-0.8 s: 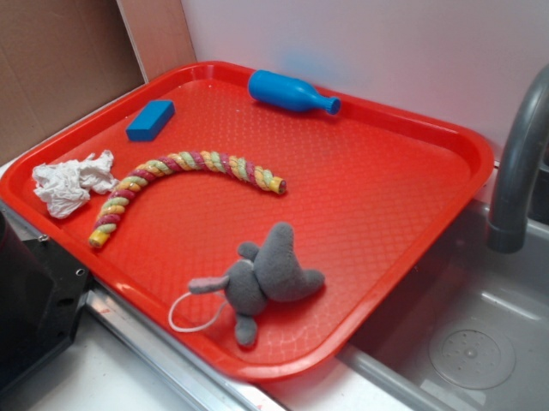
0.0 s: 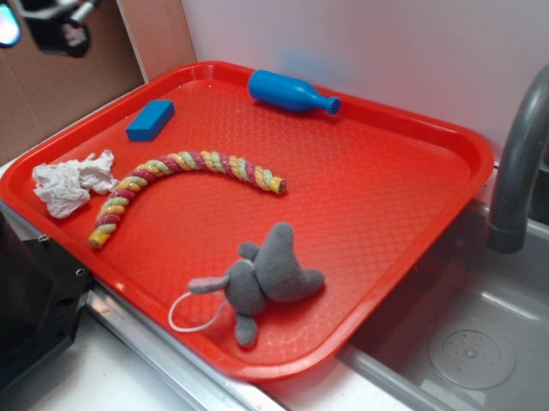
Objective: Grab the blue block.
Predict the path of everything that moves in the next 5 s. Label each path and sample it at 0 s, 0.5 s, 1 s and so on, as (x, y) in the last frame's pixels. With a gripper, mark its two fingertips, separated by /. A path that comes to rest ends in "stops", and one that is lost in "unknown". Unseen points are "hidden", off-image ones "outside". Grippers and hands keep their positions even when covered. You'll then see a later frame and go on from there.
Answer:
blue block: (150, 120) (150, 120) (150, 120) (148, 115) (125, 129) (114, 137) (115, 137) (118, 137) (121, 142) (121, 146) (121, 147)
robot's right gripper: (21, 49)/(78, 57) (87, 70)/(142, 77) (127, 94)/(176, 99) (143, 119)/(190, 128) (118, 125)/(166, 134) (65, 93)/(119, 104) (45, 113)/(99, 125) (127, 121)/(174, 133) (120, 126)/(167, 140) (115, 131)/(159, 148) (118, 139)/(156, 158)

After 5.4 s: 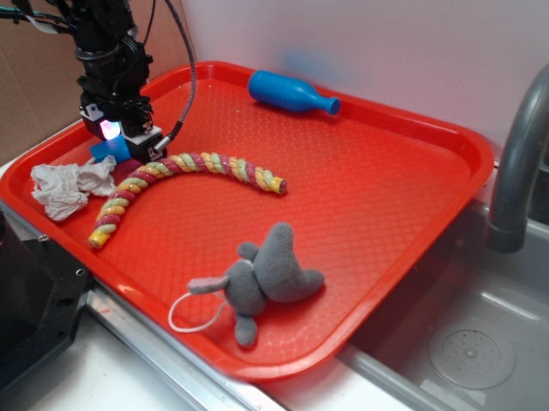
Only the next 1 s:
blue block: (120, 148) (113, 131) (105, 113)
robot's right gripper: (117, 141)/(153, 161) (113, 142)/(140, 158) (96, 134)/(127, 150)

